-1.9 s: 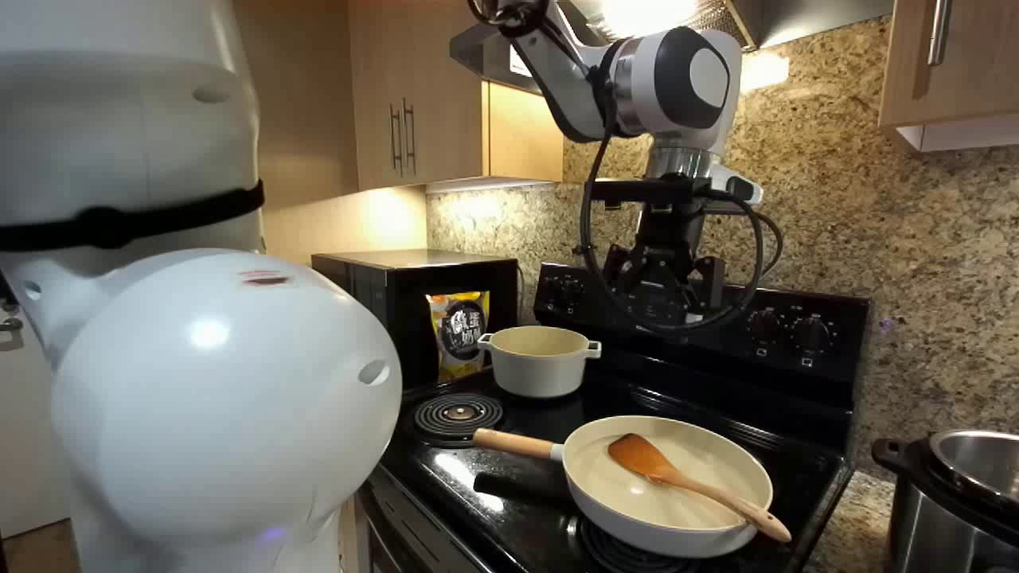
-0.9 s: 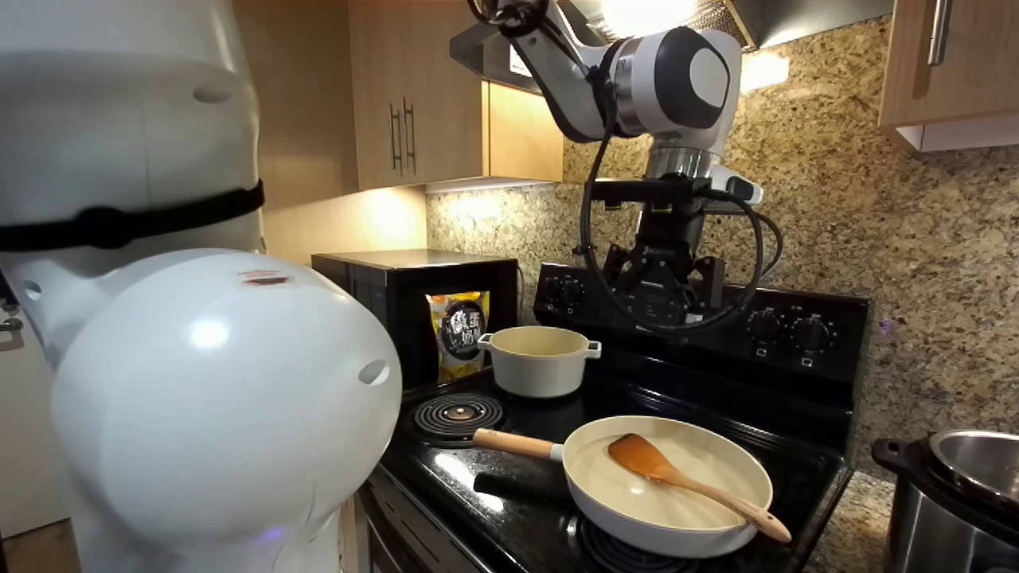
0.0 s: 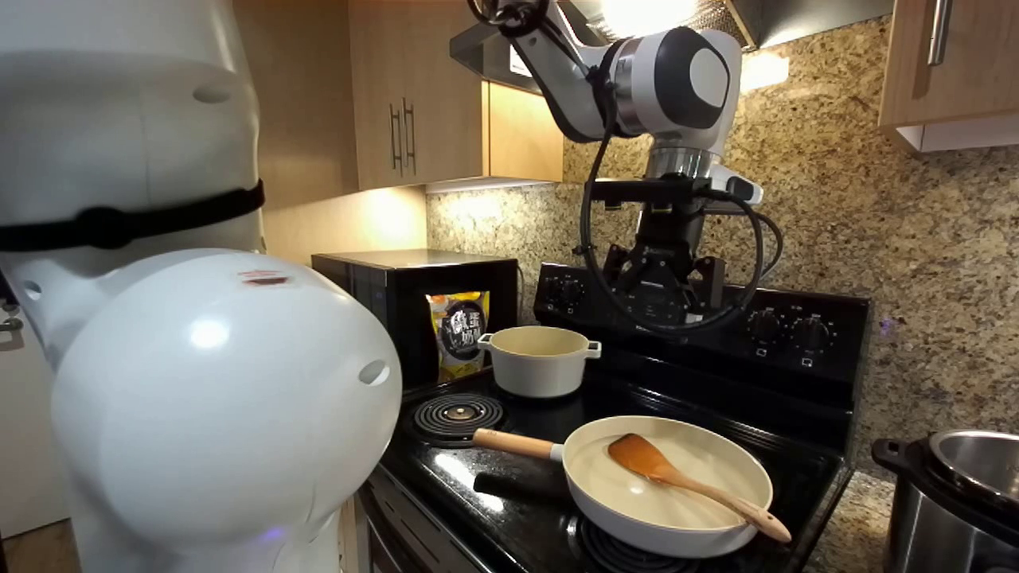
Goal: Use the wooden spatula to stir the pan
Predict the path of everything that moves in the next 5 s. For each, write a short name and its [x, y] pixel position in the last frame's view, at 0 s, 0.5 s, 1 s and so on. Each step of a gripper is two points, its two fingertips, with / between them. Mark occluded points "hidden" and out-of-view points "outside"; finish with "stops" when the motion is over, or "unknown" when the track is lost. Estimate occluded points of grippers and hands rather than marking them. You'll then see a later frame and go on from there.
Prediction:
gripper: [678, 343]/[618, 326] [678, 343]/[618, 326] [678, 343]/[618, 326] [681, 343]/[621, 326] [683, 339]/[622, 322] [683, 340]/[622, 322] [717, 331]/[650, 311] [827, 454]/[747, 416] [844, 487]/[760, 447] stops

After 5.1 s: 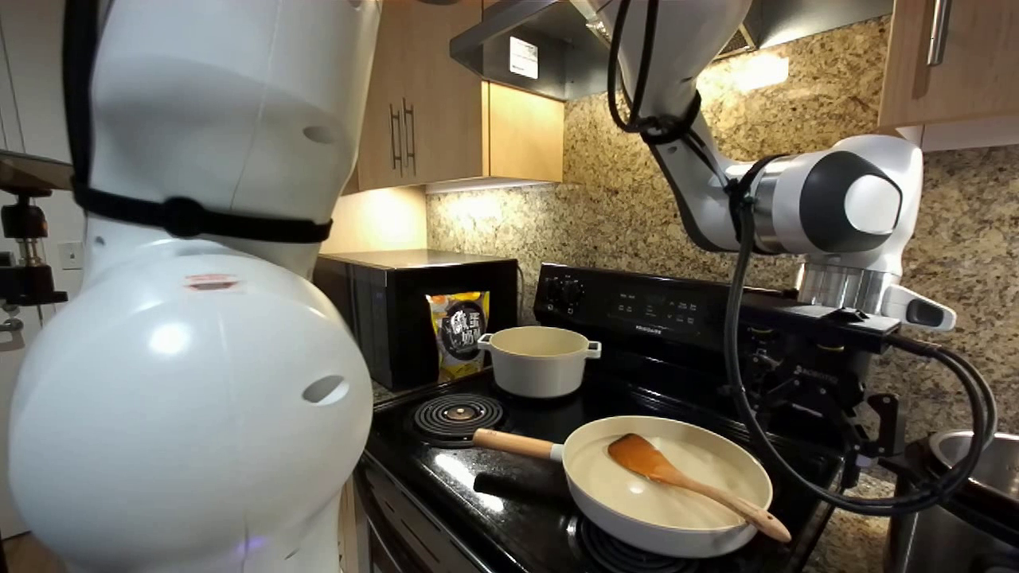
gripper: [844, 485]/[761, 446] [846, 479]/[761, 442] [851, 484]/[763, 450] [874, 489]/[777, 459] [910, 501]/[798, 479] [939, 495]/[821, 491] [944, 496]/[831, 501] [925, 484]/[823, 498] [929, 472]/[838, 497] [926, 462]/[844, 492] [905, 459]/[825, 486]

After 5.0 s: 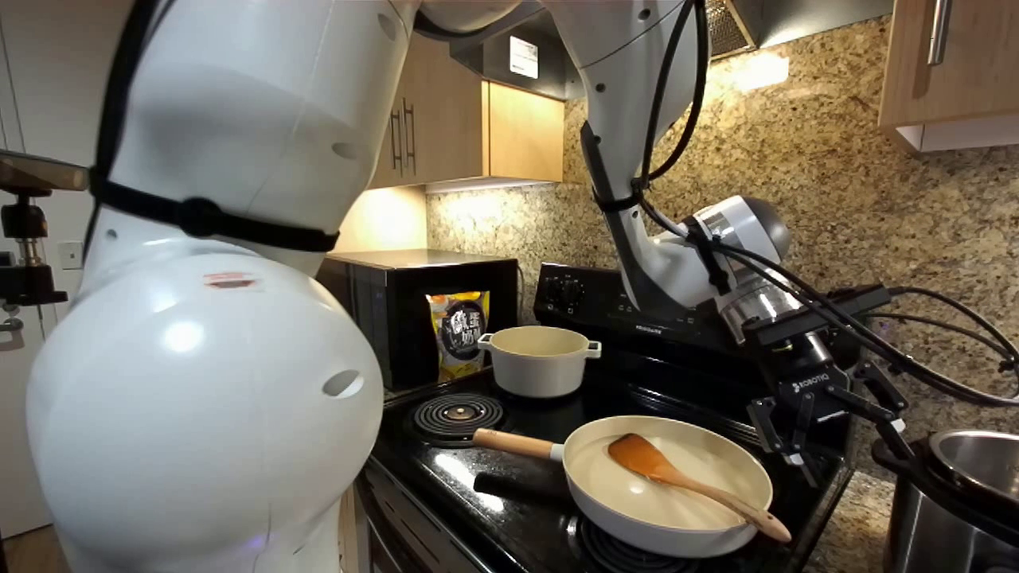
gripper: [905, 459]/[825, 486] [905, 459]/[825, 486] [905, 459]/[825, 486] [906, 460]/[827, 487] [906, 462]/[827, 489] [903, 459]/[827, 487] [895, 455]/[822, 484] [868, 460]/[802, 489] [857, 447]/[794, 476] [843, 436]/[781, 466] [802, 452]/[744, 480]

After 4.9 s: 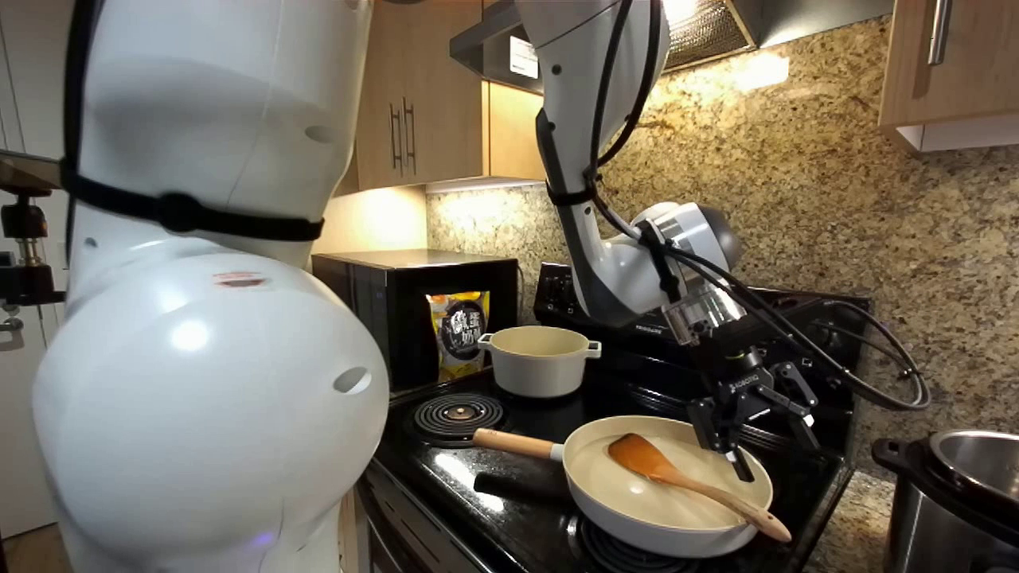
gripper: [812, 450]/[752, 479] [790, 457]/[732, 485] [789, 472]/[730, 499] [787, 496]/[727, 522] [789, 500]/[729, 526] [794, 500]/[733, 526] [799, 515]/[737, 540] [814, 540]/[749, 563] [811, 550]/[770, 565] [798, 560]/[790, 563] [800, 560]/[795, 562]

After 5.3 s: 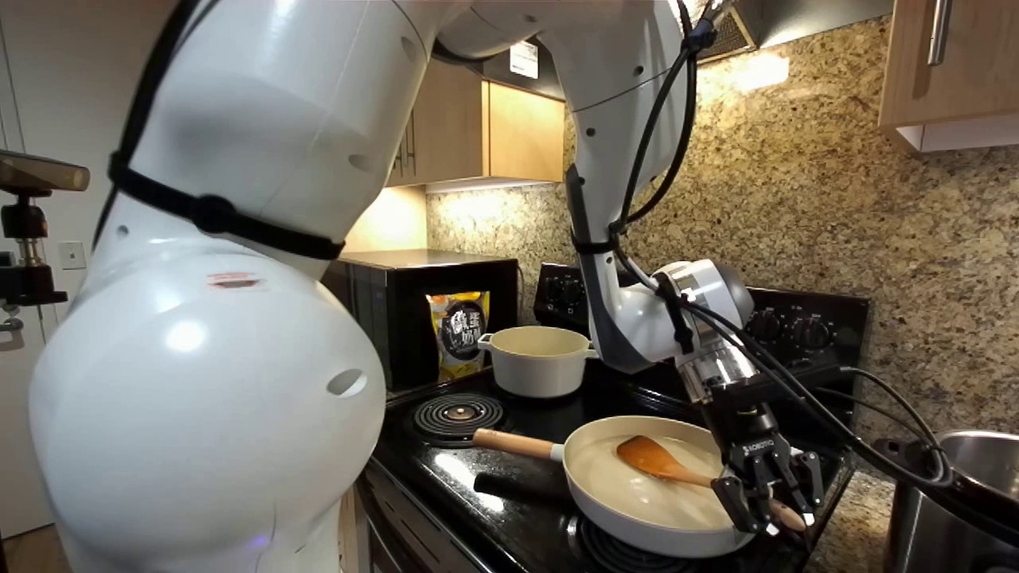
wooden spatula: [705, 481] [715, 480] [725, 479] [738, 479] [743, 464] [727, 467] [709, 473] [691, 479] stops
gripper: [809, 553]/[804, 555] [814, 547]/[810, 549] [832, 541]/[827, 543] [847, 538]/[842, 539] [854, 513]/[848, 515] [820, 494]/[815, 496] [798, 508]/[793, 510] [790, 542]/[784, 543] [821, 565]/[815, 566] [855, 571]/[848, 571] [854, 570]/[847, 570]

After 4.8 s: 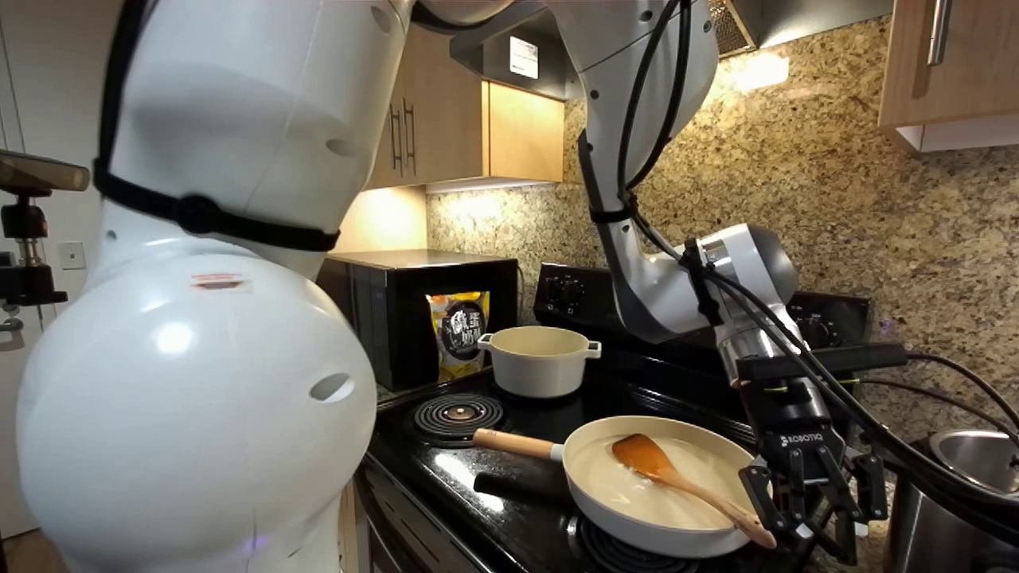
gripper: [854, 570]/[847, 571] [853, 569]/[846, 570] [850, 566]/[844, 566] [852, 553]/[846, 553] [854, 547]/[844, 548] [873, 542]/[824, 546] [884, 534]/[808, 541] stops

